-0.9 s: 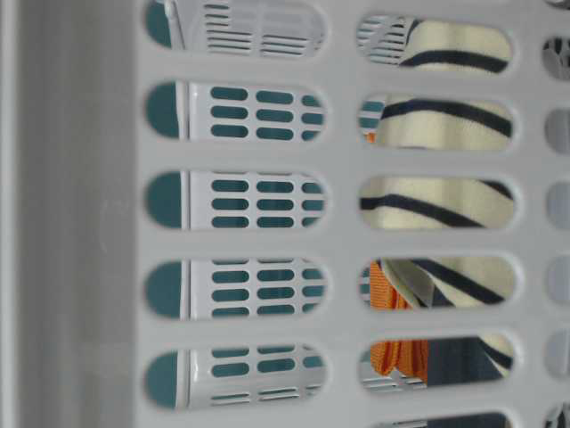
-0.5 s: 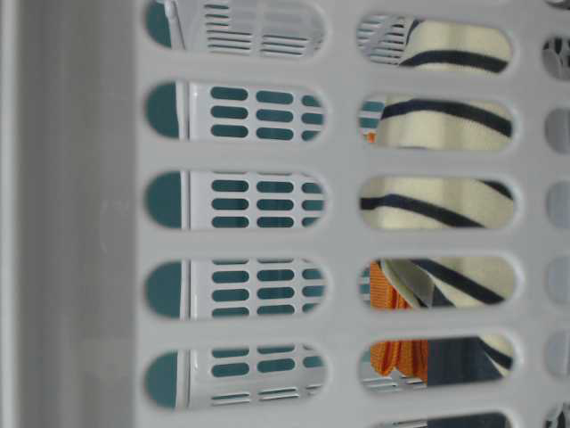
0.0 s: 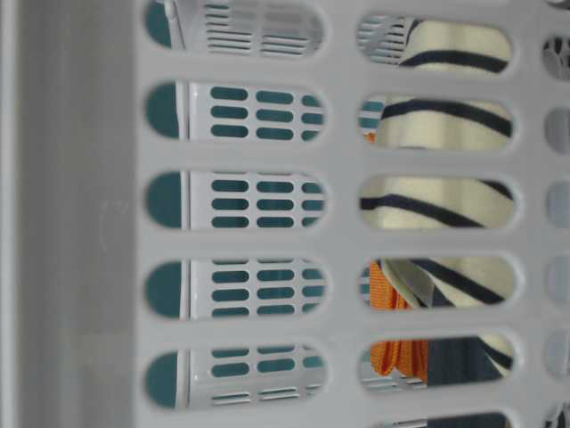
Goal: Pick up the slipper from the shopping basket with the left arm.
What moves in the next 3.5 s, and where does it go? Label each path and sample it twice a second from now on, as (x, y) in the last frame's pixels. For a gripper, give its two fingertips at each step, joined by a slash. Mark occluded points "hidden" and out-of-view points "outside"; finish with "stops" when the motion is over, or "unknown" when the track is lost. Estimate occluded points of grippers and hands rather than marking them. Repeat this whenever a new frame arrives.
cream slipper with navy stripes: (458, 223) (458, 223) (459, 223) (341, 215) (224, 208) hidden hidden hidden
black robot gripper: outside (200, 223)/(184, 248) (424, 193)/(410, 243) (307, 191)/(293, 239) (190, 188)/(177, 236) outside outside outside

